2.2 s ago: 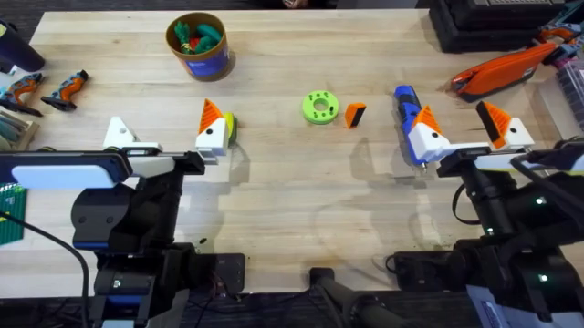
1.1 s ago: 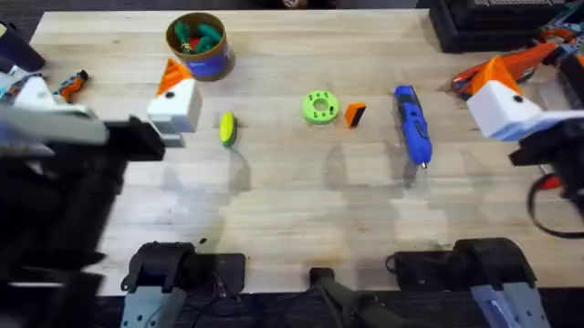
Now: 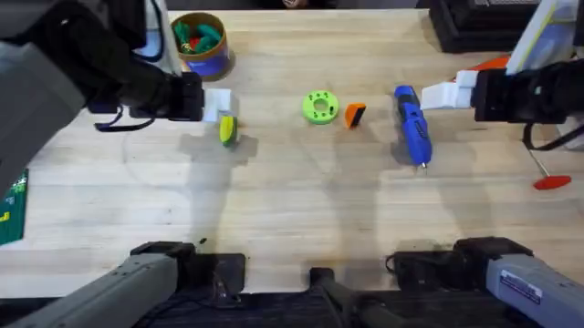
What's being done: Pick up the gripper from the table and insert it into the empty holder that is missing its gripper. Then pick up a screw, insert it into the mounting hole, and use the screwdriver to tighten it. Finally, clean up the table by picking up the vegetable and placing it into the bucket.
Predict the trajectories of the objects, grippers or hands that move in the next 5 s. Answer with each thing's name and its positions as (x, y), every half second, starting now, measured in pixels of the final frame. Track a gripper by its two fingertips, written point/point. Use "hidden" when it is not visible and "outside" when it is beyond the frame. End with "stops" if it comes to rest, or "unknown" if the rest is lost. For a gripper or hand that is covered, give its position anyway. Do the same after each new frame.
left gripper: (141, 117)/(224, 113) (156, 122)/(224, 121) (170, 127)/(224, 130) (162, 120)/(222, 122) (124, 105)/(209, 103) (97, 93)/(210, 83) (86, 86)/(215, 73) (76, 80)/(214, 69) (77, 75)/(217, 71) (120, 79)/(238, 92) (194, 105)/(277, 154)

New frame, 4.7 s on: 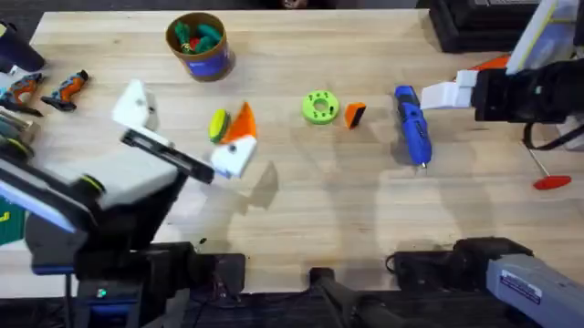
left gripper: (137, 80)/(246, 101) (232, 121)/(297, 189) (238, 129)/(298, 196) (241, 134)/(298, 197) (230, 125)/(295, 180) stops
right gripper: (431, 105)/(502, 107) (431, 105)/(502, 107) (431, 105)/(502, 107) (431, 105)/(502, 107) (431, 105)/(502, 107) (431, 105)/(502, 107) (430, 106)/(501, 107) (429, 107)/(500, 108) (409, 104)/(477, 101) (357, 106)/(412, 94) (337, 112)/(384, 103)

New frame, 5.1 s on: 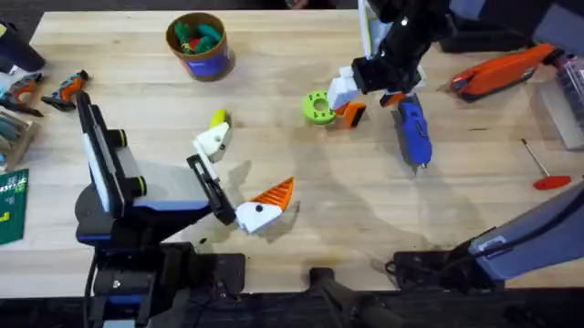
orange gripper finger with black pad: (355, 115) (355, 115) (355, 115) (354, 116) (363, 90) (339, 88) (291, 106) (265, 119) (255, 130) stops
right gripper: (335, 113)/(381, 106) (330, 118)/(376, 111) (340, 119)/(365, 114) (347, 117)/(360, 114) (358, 88)/(367, 93) (336, 83)/(345, 94) (292, 98)/(300, 111) (269, 111)/(277, 125) (260, 122)/(268, 135) (260, 128)/(268, 141) (258, 127)/(266, 139)

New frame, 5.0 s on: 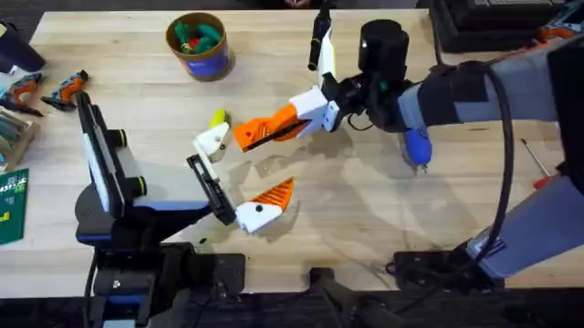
orange gripper finger with black pad: (255, 134) (252, 138) (248, 142) (244, 146) (242, 146) (240, 146) (235, 145) (232, 139) (231, 137) (228, 136) (226, 136)
right gripper: (258, 127)/(266, 139) (255, 131)/(264, 143) (252, 135)/(261, 147) (249, 138)/(258, 150) (248, 138)/(257, 150) (245, 138)/(254, 150) (241, 137)/(250, 150) (236, 131)/(245, 143) (235, 128)/(243, 141) (231, 127)/(240, 139) (229, 126)/(238, 140)

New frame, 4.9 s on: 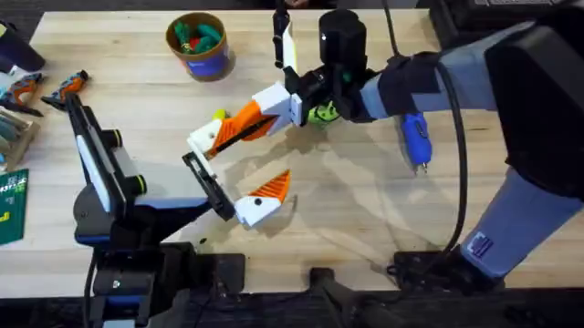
left gripper: (221, 119)/(289, 169) (218, 118)/(288, 167) (247, 126)/(290, 170) (258, 129)/(291, 171) stops
right gripper: (230, 127)/(238, 139) (225, 126)/(235, 140) (221, 118)/(246, 140) (247, 79)/(261, 109) (328, 86)/(361, 92) (328, 99)/(356, 97) (318, 111)/(337, 106) (321, 114)/(335, 109) (325, 114)/(334, 110) stops

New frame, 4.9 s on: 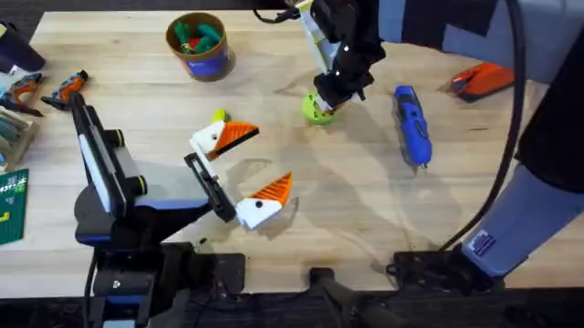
right gripper: (328, 113)/(333, 110) (329, 112)/(334, 109) (312, 106)/(317, 104) (295, 100)/(300, 98) (266, 105)/(272, 104) (232, 117)/(238, 116) (219, 123)/(225, 123) (212, 136)/(217, 136) (211, 141)/(217, 141) stops

